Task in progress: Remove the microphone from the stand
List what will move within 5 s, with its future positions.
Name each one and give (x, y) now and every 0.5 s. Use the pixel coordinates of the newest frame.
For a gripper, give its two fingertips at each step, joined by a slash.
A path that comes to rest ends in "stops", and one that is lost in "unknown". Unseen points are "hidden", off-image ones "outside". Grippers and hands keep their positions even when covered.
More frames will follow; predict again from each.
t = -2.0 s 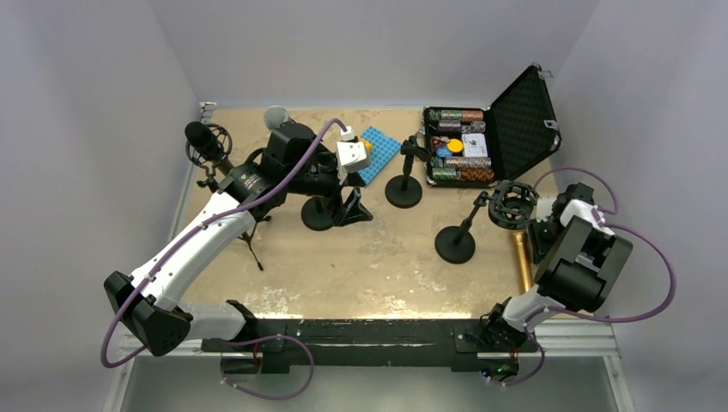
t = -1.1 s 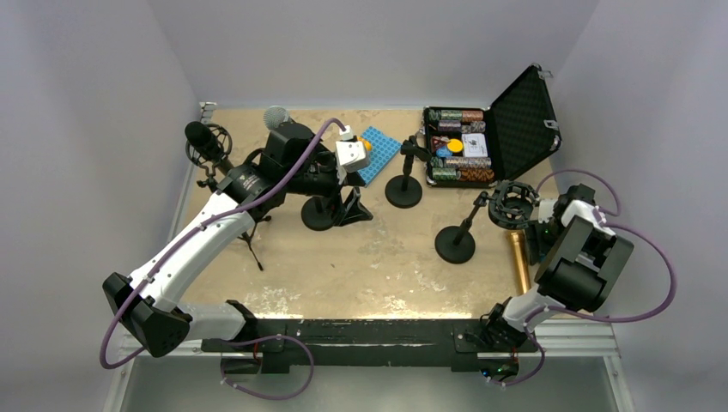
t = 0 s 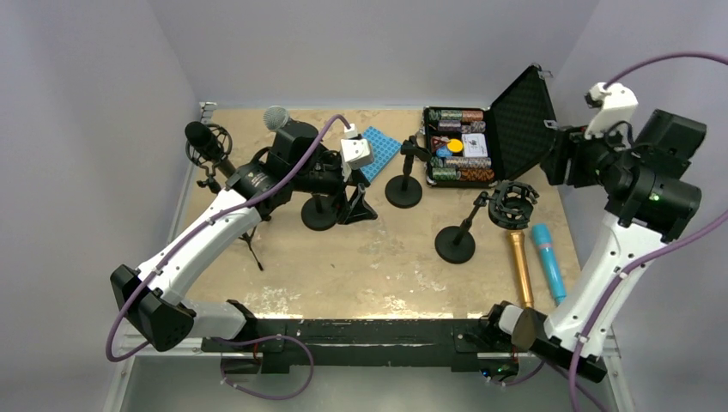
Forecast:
black stand with shock mount: (486, 221) (486, 221) (489, 222) (491, 223) (467, 227) (424, 234) (395, 235) stops
robot's left gripper: (369, 185)/(377, 214) (369, 184)/(377, 214) (365, 186)/(372, 216) (364, 187)/(372, 217) (364, 188)/(370, 218) (367, 197)/(367, 230) (375, 220)/(372, 247) (379, 234)/(377, 246) (378, 224)/(380, 231) (377, 215)/(380, 245) (377, 236)/(373, 259)
robot's right gripper: (542, 163)/(570, 158) (466, 200)/(482, 183) (476, 214)/(491, 200) (482, 210)/(495, 198) (471, 202)/(480, 192) (419, 220)/(421, 207) (409, 229)/(409, 215) (408, 230)/(408, 215) (414, 205)/(420, 203) (414, 224)/(417, 215) (416, 245)/(416, 231)

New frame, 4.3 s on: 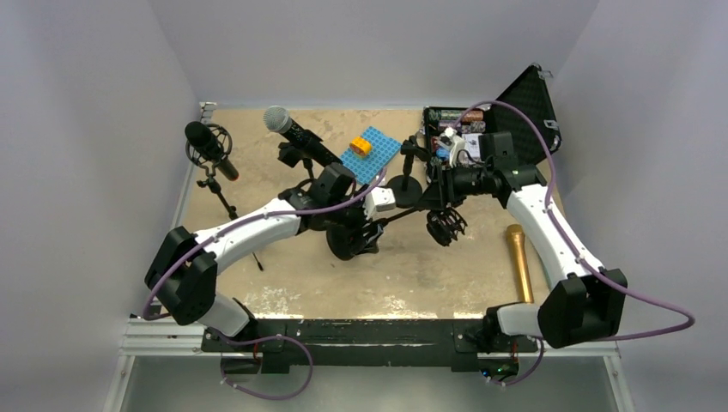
black stand with shock mount: (396, 226) (393, 231) (390, 236) (389, 236) (390, 238) (390, 246) (391, 240) (390, 238) (392, 247) (396, 247) (395, 233)
robot's left gripper: (371, 221)/(378, 249) (377, 227)/(373, 256) (376, 250)/(375, 254) (369, 225)/(370, 230) (367, 213)/(373, 246) (377, 237)/(375, 256) (377, 244)/(377, 246) (373, 232)/(377, 243) (376, 232)/(376, 256) (380, 245)/(378, 263) (383, 235)/(384, 241)
robot's right gripper: (415, 207)/(421, 204) (415, 245)/(415, 231) (416, 245)/(416, 232) (411, 214)/(416, 211) (411, 232)/(413, 222) (416, 242)/(416, 229) (414, 236)/(417, 225) (414, 216)/(419, 218) (411, 247)/(411, 234) (418, 242)/(417, 227) (413, 219)/(418, 209)

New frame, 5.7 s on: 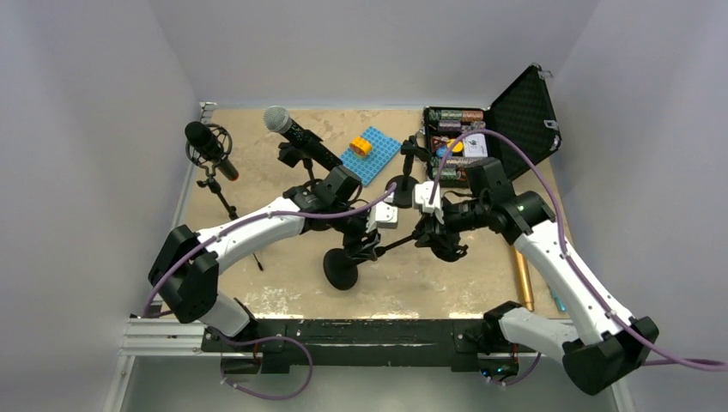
black stand with shock mount: (394, 249) (397, 245) (403, 232) (423, 232) (441, 239) (441, 244) (441, 246) (439, 249) (434, 254) stops
robot's left gripper: (378, 240)/(376, 257) (383, 242)/(383, 247) (380, 223)/(386, 239) (364, 213)/(369, 247) (357, 215)/(361, 250) (350, 219)/(355, 254) (342, 232)/(351, 263) (340, 226)/(344, 258) (338, 216)/(339, 251) (344, 211)/(345, 247) (341, 212)/(345, 248)
robot's right gripper: (416, 243)/(416, 229) (417, 231)/(420, 218) (414, 209)/(422, 205) (432, 210)/(439, 199) (437, 227)/(441, 213) (433, 238)/(436, 224) (430, 243)/(434, 230) (427, 247)/(430, 234) (422, 259)/(429, 230) (418, 250)/(425, 218) (419, 260)/(425, 234)

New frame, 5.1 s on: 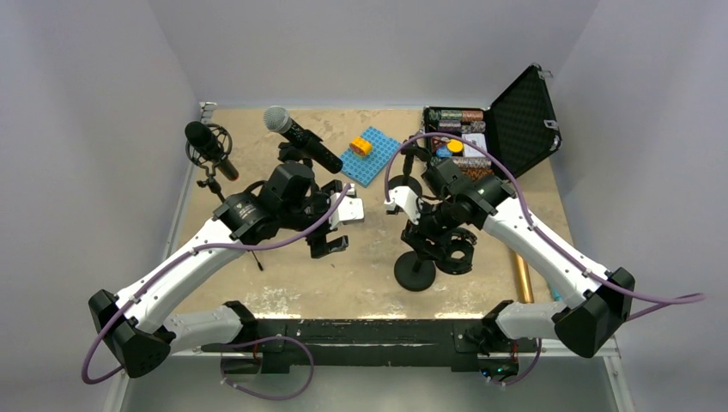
black stand with shock mount: (433, 254) (447, 230) (463, 202) (466, 193) stops
black microphone with silver head: (301, 139) (301, 139) (301, 139) (301, 139) (301, 139) (301, 139) (301, 139) (300, 140) (323, 163) (365, 200) (396, 203)
black stand with microphone clip: (312, 189) (312, 189) (312, 189) (312, 189) (312, 189) (312, 189) (312, 189) (312, 190) (339, 210) (384, 242) (395, 244)
robot's left gripper: (341, 212)/(345, 247) (341, 211)/(346, 246) (342, 210)/(347, 244) (343, 209)/(348, 245) (344, 179)/(349, 222) (253, 177)/(284, 212) (259, 215)/(282, 250) (267, 217)/(289, 252) (295, 215)/(311, 251) (323, 202)/(335, 240) (351, 190)/(360, 227)
robot's right gripper: (420, 258)/(426, 237) (438, 226)/(446, 216) (449, 186)/(458, 179) (447, 167)/(469, 152) (448, 141)/(476, 121) (375, 144)/(391, 111) (312, 160)/(319, 129) (303, 160)/(307, 141) (333, 174)/(335, 158) (372, 215)/(370, 196) (389, 225)/(389, 194)

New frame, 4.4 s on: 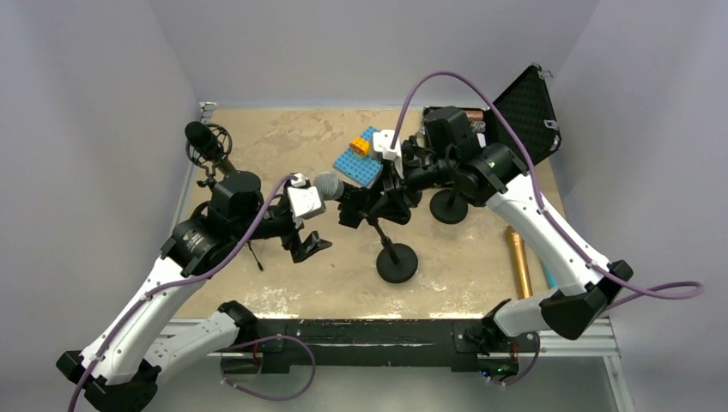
black microphone with silver head: (361, 199) (392, 202) (407, 204) (403, 195) (392, 187) (381, 183) (382, 183) (383, 152) (379, 149) (358, 140) (350, 139)
black stand with microphone clip: (382, 241) (394, 244) (399, 245) (392, 242) (381, 238) (371, 232) (369, 231) (374, 221) (367, 219) (368, 211) (372, 202)
robot's left gripper: (319, 205)/(331, 242) (348, 191)/(357, 228) (357, 187)/(364, 224) (378, 194)/(379, 231) (377, 184)/(382, 217) (370, 186)/(377, 212) (370, 195)/(374, 209) (374, 186)/(377, 204) (374, 187)/(378, 205) (370, 178)/(375, 198) (370, 179)/(374, 199)
robot's right gripper: (370, 212)/(369, 194) (387, 224)/(387, 195) (388, 214)/(391, 181) (389, 200)/(391, 184) (369, 183)/(370, 168) (364, 189)/(364, 173) (363, 189)/(364, 173) (363, 152)/(366, 134) (345, 153)/(347, 135) (333, 143)/(336, 124) (330, 137)/(333, 119)

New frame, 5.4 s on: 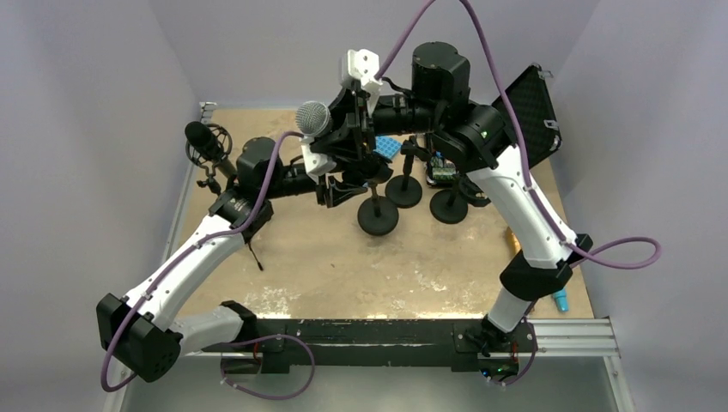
black microphone with silver head: (342, 142) (342, 151) (342, 159) (345, 162) (349, 157) (349, 164) (349, 165) (350, 166) (339, 131) (428, 105) (523, 176)
black stand with microphone clip: (373, 193) (367, 201) (361, 210) (358, 214) (358, 213) (357, 215) (357, 215) (360, 215) (361, 215) (350, 213) (347, 213)
robot's left gripper: (362, 172)/(367, 193) (362, 197)/(364, 218) (356, 185)/(365, 221) (349, 188)/(357, 212) (349, 182)/(361, 214) (349, 179)/(362, 211) (353, 180)/(361, 204) (357, 192)/(360, 200) (357, 188)/(361, 205) (345, 173)/(359, 208) (320, 150)/(343, 188)
robot's right gripper: (309, 147)/(309, 127) (335, 183)/(334, 163) (321, 167)/(321, 148) (321, 167)/(322, 148) (326, 161)/(327, 142) (327, 172)/(325, 154) (327, 172)/(326, 153) (328, 172)/(327, 154) (313, 140)/(313, 118) (399, 83)/(414, 67) (529, 145)/(547, 141)

